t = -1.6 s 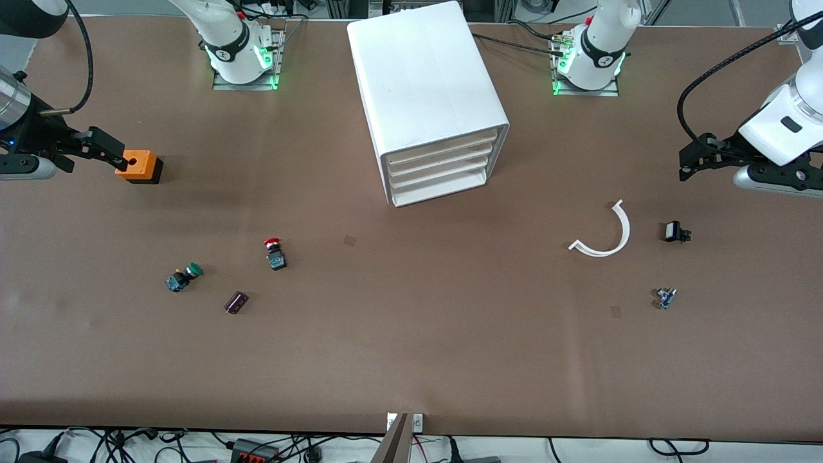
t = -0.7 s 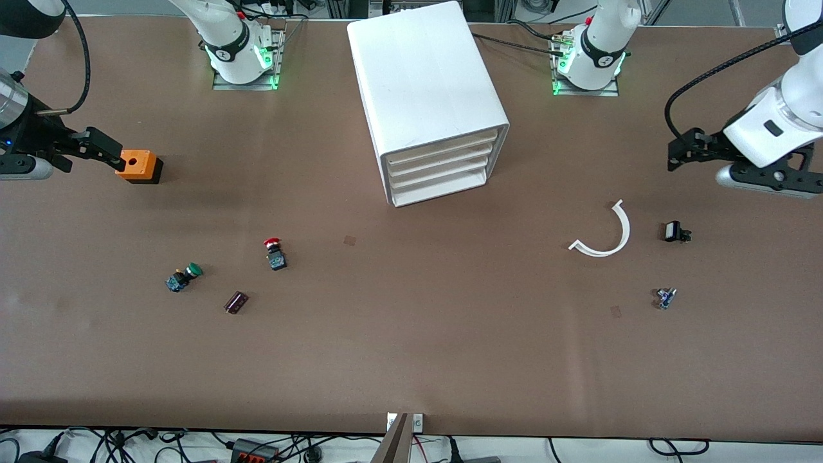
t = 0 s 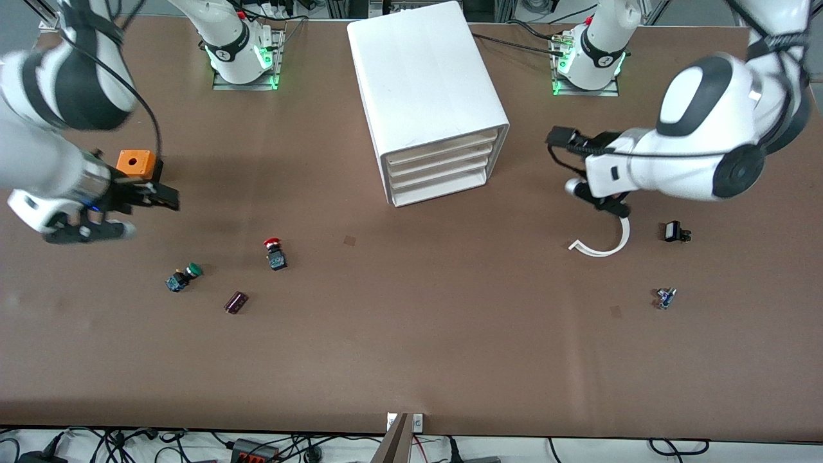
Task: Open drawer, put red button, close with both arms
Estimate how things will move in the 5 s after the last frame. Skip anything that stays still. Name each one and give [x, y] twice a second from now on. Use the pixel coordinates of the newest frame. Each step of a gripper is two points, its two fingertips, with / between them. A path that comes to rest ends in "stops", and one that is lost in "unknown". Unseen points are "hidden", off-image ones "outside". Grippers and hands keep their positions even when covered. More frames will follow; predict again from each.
white drawer: [431, 102] [431, 102] [431, 102] [431, 102] [433, 111] [436, 126] [439, 141] [449, 178] stops
robot's left gripper: [550, 138]/[583, 155] [496, 176]/[511, 198] [481, 163]/[492, 185] [460, 156]/[471, 175] [460, 157]/[469, 173] [461, 160]/[463, 164] [468, 175]/[470, 179] [485, 220]/[488, 226] [515, 213]/[529, 235] [582, 222]/[619, 236] [646, 240]/[694, 249]
robot's right gripper: [129, 208]/[173, 205] [203, 250]/[240, 243] [256, 266]/[289, 257] [257, 267]/[287, 252] [258, 262]/[283, 249] [266, 266]/[279, 259] [267, 274]/[281, 266] [309, 265]/[323, 256] [374, 237]/[390, 228] [422, 217]/[437, 209] [434, 209]/[448, 201]

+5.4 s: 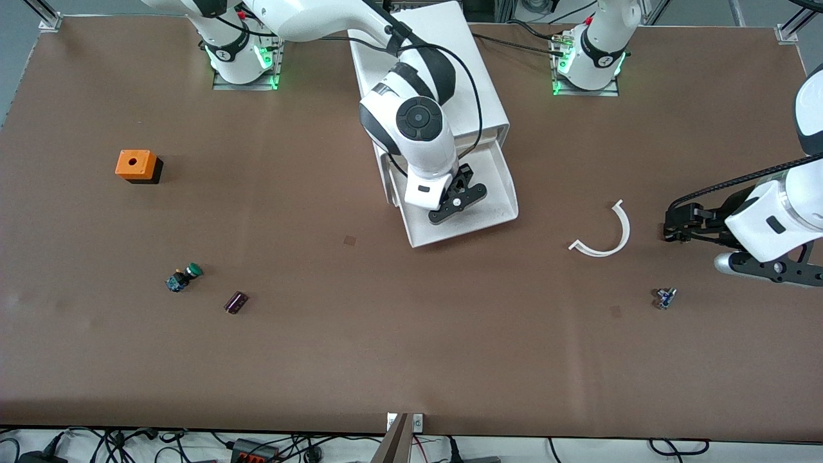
red push button: hidden hidden hidden [449, 199] [449, 199] [449, 199] [448, 196] [440, 171] hidden hidden hidden
white drawer: [450, 181] [450, 181] [450, 181] [450, 181] [450, 181] [450, 181] [449, 177] [443, 152] [434, 115] [431, 102] [431, 102]
robot's left gripper: [666, 231]/[717, 240] [663, 231]/[714, 240] [664, 231]/[714, 240] [654, 223]/[704, 230] [545, 250]/[587, 251] [486, 268]/[523, 271] [464, 251]/[498, 246] [454, 209]/[487, 200] [442, 176]/[476, 169] [446, 177]/[481, 170] [519, 197]/[561, 190]
robot's right gripper: [439, 204]/[452, 196] [436, 208]/[457, 196] [424, 223]/[462, 207] [328, 250]/[372, 243] [218, 261]/[264, 257] [157, 250]/[205, 249] [89, 230]/[136, 236] [43, 210]/[95, 211] [43, 193]/[94, 193] [57, 178]/[106, 179] [63, 173]/[111, 173]

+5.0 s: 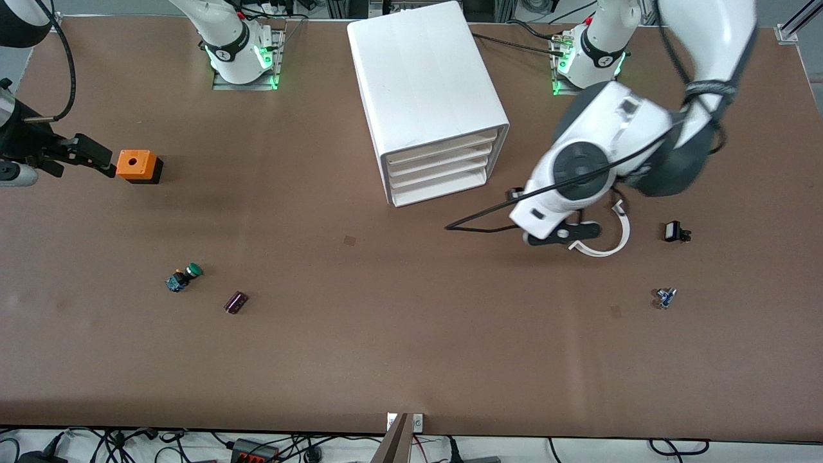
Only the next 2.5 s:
robot's left gripper: [520, 197]/[563, 191] [622, 205]/[673, 204] [672, 184]/[723, 191] [666, 161]/[718, 169] stops

